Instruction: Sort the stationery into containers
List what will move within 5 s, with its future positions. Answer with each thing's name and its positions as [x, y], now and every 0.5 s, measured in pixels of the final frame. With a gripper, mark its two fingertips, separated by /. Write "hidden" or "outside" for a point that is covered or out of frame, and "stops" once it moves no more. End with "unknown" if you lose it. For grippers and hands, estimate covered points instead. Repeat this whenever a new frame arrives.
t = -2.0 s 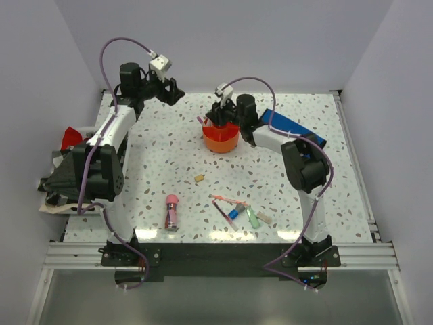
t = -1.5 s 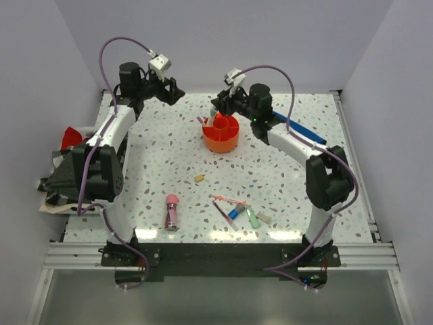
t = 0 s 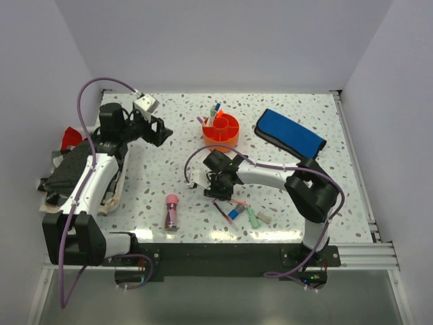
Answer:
orange pen: [229, 200] [218, 178] [229, 102] [224, 103] [225, 107] [225, 113] stops
dark red pen with clear cap: [225, 215] [225, 215] [225, 215] [225, 215] [225, 215] [225, 215] [225, 215] [225, 215] [226, 215] [225, 211] [227, 163]
blue and grey glue stick: [236, 211] [236, 211] [236, 211] [236, 211] [236, 211] [236, 211] [236, 211] [236, 211] [236, 211] hidden [256, 167]
robot's left gripper: [158, 120]/[172, 131] [158, 119]/[172, 130] [161, 107]/[174, 117] [162, 100]/[175, 110] [163, 100]/[176, 108] [164, 100]/[176, 109] [155, 97]/[170, 107] [144, 108]/[161, 117] [144, 113]/[161, 121] [143, 113]/[160, 121] [146, 101]/[162, 109]
robot's right gripper: [221, 199]/[221, 194] [208, 173]/[208, 173] [223, 93]/[223, 93] [220, 94]/[220, 94] [222, 99]/[222, 99] [223, 104]/[228, 100] [209, 144]/[213, 137] [211, 204]/[215, 197] [214, 206]/[219, 199] [215, 202]/[215, 202] [202, 147]/[202, 147]

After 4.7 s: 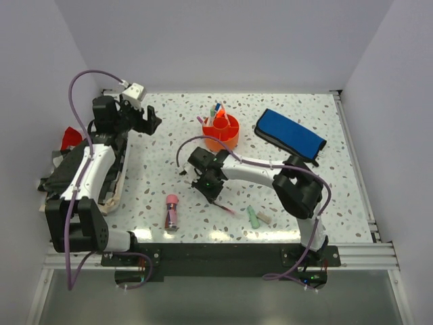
dark red pen with clear cap: [224, 208] [229, 123] [226, 105] [228, 107] [227, 111] [226, 115] stops
blue and grey glue stick: hidden [256, 167] [259, 169] [265, 172] [269, 177] [273, 180] [277, 184] hidden [288, 206] hidden [227, 126]
robot's left gripper: [144, 112]/[161, 120] [147, 97]/[163, 106] [153, 104]/[167, 111] [154, 103]/[167, 110] [155, 103]/[168, 110] [154, 103]/[168, 111] [154, 106]/[168, 116] [154, 110]/[168, 120] stops
robot's right gripper: [211, 200]/[211, 200] [221, 105]/[221, 104] [221, 88]/[222, 88] [224, 93]/[224, 93] [223, 100]/[225, 99] [229, 110]/[235, 102] [269, 185]/[263, 173] [287, 200]/[278, 190] [287, 208]/[281, 198] [283, 208]/[281, 204] [234, 146]/[236, 141]

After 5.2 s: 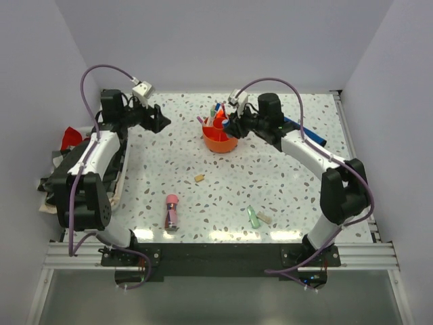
blue and grey glue stick: [227, 126] [225, 123] [229, 128] [232, 126] [232, 127] [230, 136] stops
small yellow eraser: [199, 178] [199, 178] [199, 178] [199, 178] [199, 178] [199, 178] [199, 178] [199, 178] [199, 178] hidden [210, 124]
robot's left gripper: [157, 112]/[170, 121] [157, 109]/[170, 118] [157, 109]/[170, 117] [169, 111]/[182, 120] [169, 110]/[181, 120] [168, 110]/[181, 120] [176, 128]/[185, 141] [190, 165]/[197, 177] [193, 168]/[200, 178] [201, 178]/[201, 178] [207, 131]/[208, 132]
robot's right gripper: [224, 129]/[227, 125] [221, 123]/[224, 119] [227, 131]/[230, 128] [229, 127]/[233, 124] [228, 129]/[232, 125] [226, 129]/[235, 122] [236, 122]/[246, 114] [247, 140]/[257, 131] [250, 145]/[260, 136] [252, 150]/[262, 141] [254, 152]/[264, 143]

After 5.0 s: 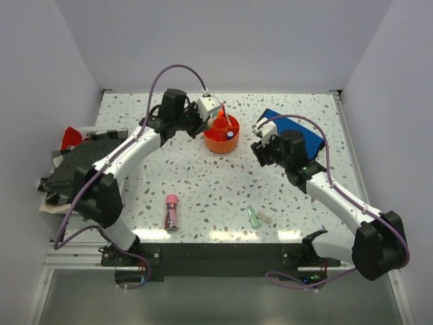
long beige eraser: [264, 218] [264, 218] [264, 218] [264, 218] [264, 218] [264, 218] [264, 218] [262, 221] [251, 192] [221, 142] hidden
robot's left gripper: [208, 127]/[208, 128] [207, 121]/[207, 122] [207, 122]/[208, 124] [204, 119]/[211, 127] [174, 98]/[186, 107] [163, 110]/[176, 119] [159, 117]/[173, 125] [157, 117]/[170, 125] [159, 115]/[172, 124] [157, 109]/[170, 116] [156, 108]/[170, 115]
robot's right gripper: [254, 152]/[264, 143] [255, 151]/[265, 142] [256, 151]/[266, 143] [256, 151]/[265, 143] [251, 184]/[261, 174] [255, 206]/[265, 201] [257, 215]/[267, 211] [258, 219]/[261, 217] [248, 184]/[249, 184] [215, 129]/[216, 128] [207, 122]/[208, 122]

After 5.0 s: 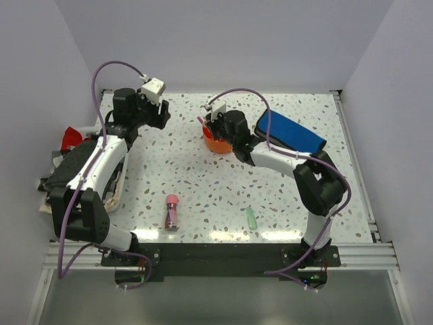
light green highlighter: [251, 218] [251, 218] [251, 218] [251, 218] [252, 219] [248, 216] [226, 177] [207, 137] [212, 129] [213, 132] [213, 134]
robot's left gripper: [156, 108]/[170, 115] [157, 109]/[170, 116] [156, 107]/[170, 114] [157, 108]/[171, 115] [158, 113]/[171, 120] [158, 114]/[172, 121] [158, 100]/[172, 107] [157, 91]/[171, 99] stops
robot's right gripper: [207, 122]/[208, 122] [205, 124]/[211, 119] [231, 168]/[241, 162] [245, 204]/[255, 200] [246, 212]/[255, 209] [247, 214]/[248, 214] [221, 172]/[222, 171] [202, 128]/[204, 126] [209, 119]/[212, 118] [212, 126]/[214, 125] [212, 132]/[220, 127]

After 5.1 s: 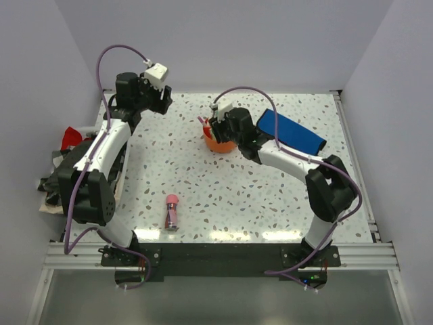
pink-capped pencil tube: [171, 212] [171, 212] [171, 212] [171, 212] [172, 212] [174, 205] [196, 141] [213, 103] [217, 103] [221, 109] [221, 114]
robot's left gripper: [158, 92]/[172, 100] [141, 97]/[162, 106] [142, 136]/[161, 140] [154, 204]/[172, 205] [163, 216]/[180, 218] [169, 212]/[180, 214] [195, 138]/[203, 144] [215, 98]/[222, 106] [220, 99]/[227, 107] [222, 106]/[228, 114] [222, 112]/[228, 120]
robot's right gripper: [213, 130]/[221, 124] [191, 137]/[203, 132] [215, 149]/[230, 147] [248, 140]/[265, 142] [250, 145]/[267, 147] [258, 150]/[275, 151] [271, 151]/[288, 148] [271, 141]/[287, 137] [269, 139]/[286, 134] [271, 144]/[288, 139] [275, 147]/[292, 144]

